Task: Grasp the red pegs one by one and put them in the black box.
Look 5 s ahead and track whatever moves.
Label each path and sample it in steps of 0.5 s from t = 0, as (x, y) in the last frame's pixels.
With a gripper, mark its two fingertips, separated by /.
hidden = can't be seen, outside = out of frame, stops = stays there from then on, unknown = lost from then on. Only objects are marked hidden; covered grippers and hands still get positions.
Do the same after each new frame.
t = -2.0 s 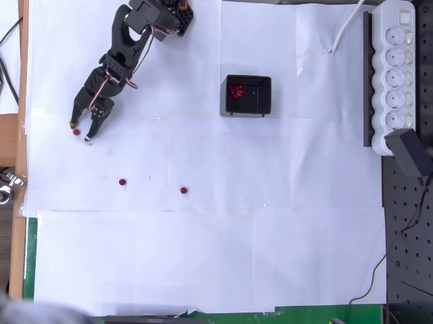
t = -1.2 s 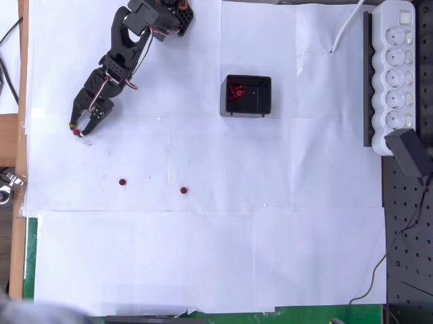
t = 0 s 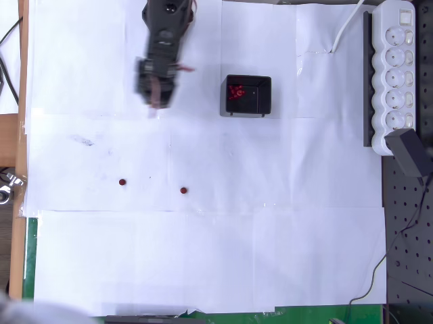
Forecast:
red peg: (183, 190) (183, 190) (183, 190) (183, 190) (183, 190) (183, 190) (183, 190) (183, 190) (183, 191) (180, 183) (235, 122)
black robot gripper: (147, 101)/(156, 103) (237, 88)/(246, 87) (239, 99)/(253, 98) (200, 107)/(232, 110) (167, 146)/(200, 146) (170, 171)/(202, 167) (176, 185)/(206, 179) (178, 190)/(205, 186) (178, 192)/(195, 190) (175, 184)/(184, 183) (230, 122)/(240, 121)

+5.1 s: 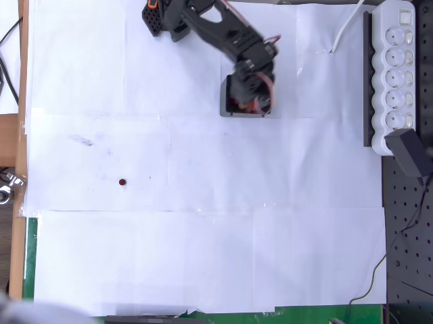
red peg: (250, 107) hidden hidden hidden (242, 99) stops
red peg: (122, 182) (122, 182) (122, 182) (122, 182) (122, 182) (122, 182) (122, 182) (122, 182) (122, 182) (125, 184) (138, 161)
black robot gripper: (244, 107)/(254, 107) (233, 113)/(255, 115) (221, 120)/(256, 123) (181, 138)/(216, 143) (133, 159)/(166, 166) (114, 170)/(146, 178) (114, 175)/(147, 182) (113, 180)/(147, 185) (113, 182)/(141, 188) (119, 183)/(132, 187) (134, 160)/(143, 163)

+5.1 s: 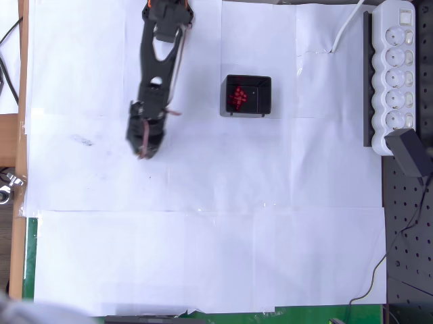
red peg: (141, 155) (217, 105) (248, 95) stops
black robot gripper: (137, 154)/(147, 157) (212, 105)/(223, 105) (243, 95)/(257, 95) (229, 97)/(253, 98) (165, 95)/(176, 98) (164, 80)/(171, 80) (164, 81)/(171, 82) (164, 76)/(171, 77) stops

